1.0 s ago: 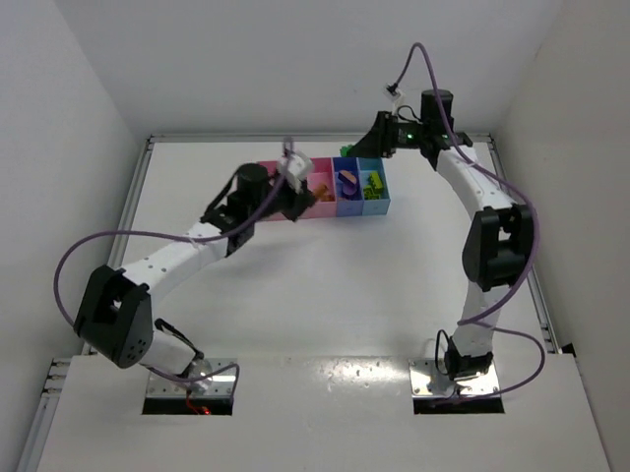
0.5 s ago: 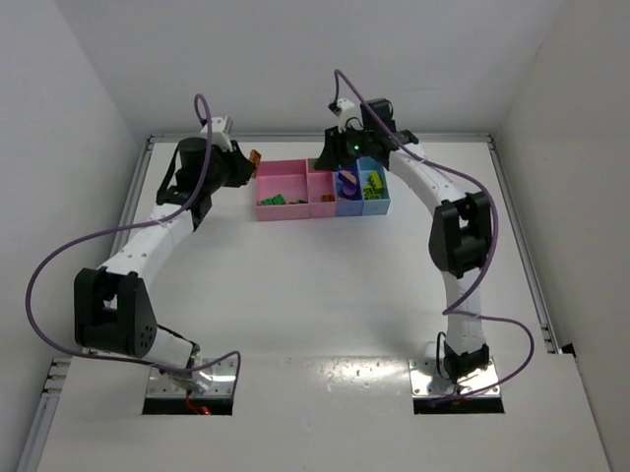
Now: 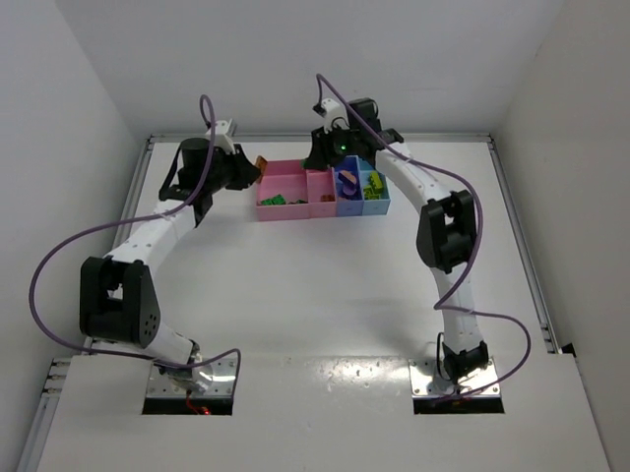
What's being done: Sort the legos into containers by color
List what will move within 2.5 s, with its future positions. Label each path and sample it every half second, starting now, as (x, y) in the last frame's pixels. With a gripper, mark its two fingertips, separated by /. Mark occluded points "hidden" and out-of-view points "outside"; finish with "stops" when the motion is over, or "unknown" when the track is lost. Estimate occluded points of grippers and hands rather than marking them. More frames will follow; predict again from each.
green lego brick: (307, 163) (294, 194) (289, 180) stops
orange-brown lego plate: (260, 168) (262, 160) (304, 155) (320, 165) (319, 184) (319, 184)
robot's left gripper: (255, 171)/(259, 171) (256, 163)/(259, 164) (297, 158)/(300, 158) (317, 164)/(320, 164) (310, 162)/(334, 164) (268, 146)/(301, 152)
robot's right gripper: (306, 166)/(312, 162) (287, 185)/(299, 177) (344, 153)/(366, 144) (410, 163)/(437, 157) (423, 170)/(451, 165) (432, 202)/(459, 200)

